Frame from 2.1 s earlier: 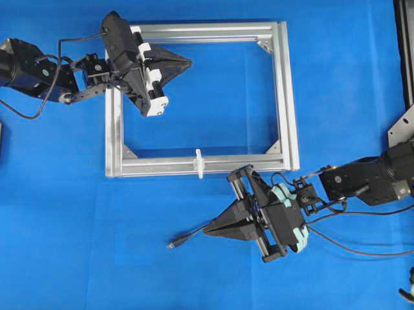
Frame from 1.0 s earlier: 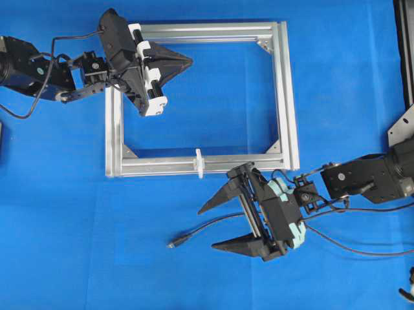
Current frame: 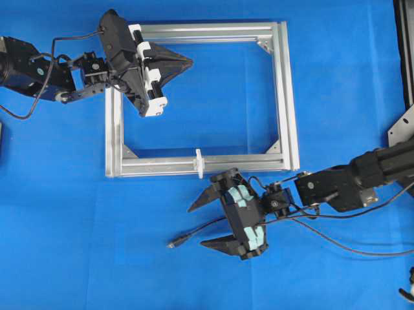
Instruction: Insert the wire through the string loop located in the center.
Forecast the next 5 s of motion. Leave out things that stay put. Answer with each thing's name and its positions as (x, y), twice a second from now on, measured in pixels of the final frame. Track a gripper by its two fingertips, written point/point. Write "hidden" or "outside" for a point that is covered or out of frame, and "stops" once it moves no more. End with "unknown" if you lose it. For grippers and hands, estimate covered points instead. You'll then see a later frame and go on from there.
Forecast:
black wire with USB plug: (291, 223) (291, 223) (289, 222) (289, 221) (290, 220) (290, 220) (290, 220) (290, 220) (295, 219) (313, 212) (320, 209)
robot's right gripper: (201, 249)/(189, 210) (198, 241)/(191, 215) (194, 228)/(194, 227) (195, 228)/(195, 227) (199, 226)/(198, 225) (199, 227)/(199, 226) (199, 227)/(199, 226) (199, 227)/(199, 226) (204, 227)/(203, 225) (231, 218)/(231, 217) (249, 213)/(248, 212)

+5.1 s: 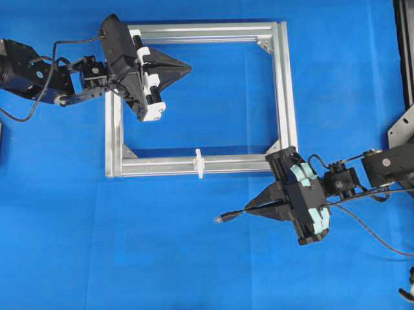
black wire with USB plug: (321, 209) (318, 192) (317, 171) (317, 171) (317, 171) (317, 171) (317, 171) (317, 171) (305, 176) (293, 180) (293, 180)
robot's right gripper: (249, 213)/(248, 212) (244, 191)/(243, 190) (243, 158)/(243, 157) (243, 158)/(243, 157) (243, 158)/(243, 157) (243, 158)/(243, 157) (243, 158)/(243, 157) (243, 158)/(243, 157) (227, 161)/(227, 160) (204, 163)/(204, 162) (204, 164)/(204, 163)

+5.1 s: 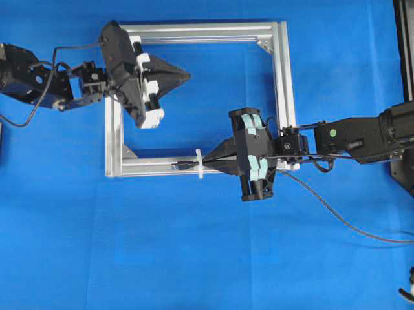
robot's left gripper: (184, 80)/(185, 83) (182, 129)/(182, 132) (179, 167)/(178, 170) (180, 168)/(180, 171) (183, 141)/(181, 183) (182, 142)/(180, 185) (189, 149)/(187, 191) (188, 149)/(187, 190) (185, 165)/(185, 171) stops
robot's right gripper: (204, 164)/(204, 163) (204, 164)/(204, 163) (204, 164)/(204, 163) (204, 164)/(204, 163) (204, 165)/(204, 164) (204, 165)/(204, 164) (204, 165)/(204, 164) (204, 165)/(204, 164) (204, 165)/(204, 164) (204, 167)/(203, 163) (205, 189)/(202, 144)

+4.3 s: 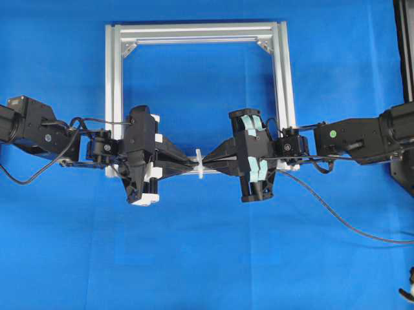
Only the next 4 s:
black wire with USB plug: (293, 180) (290, 181) (288, 182) (265, 193) (250, 200) (247, 201) (252, 203) stops
robot's left gripper: (185, 165)/(185, 171) (186, 164)/(186, 169) (181, 163)/(181, 169) (139, 162)/(139, 168) (106, 160)/(105, 165) (102, 159)/(102, 165) (102, 140)/(99, 181) (108, 140)/(104, 181) (107, 136)/(103, 179)
robot's right gripper: (204, 166)/(204, 164) (205, 186)/(202, 146) (206, 190)/(202, 145) (206, 190)/(202, 145) (206, 191)/(202, 146) (205, 191)/(202, 146) (206, 191)/(203, 146) (209, 189)/(206, 143) (217, 186)/(212, 136)

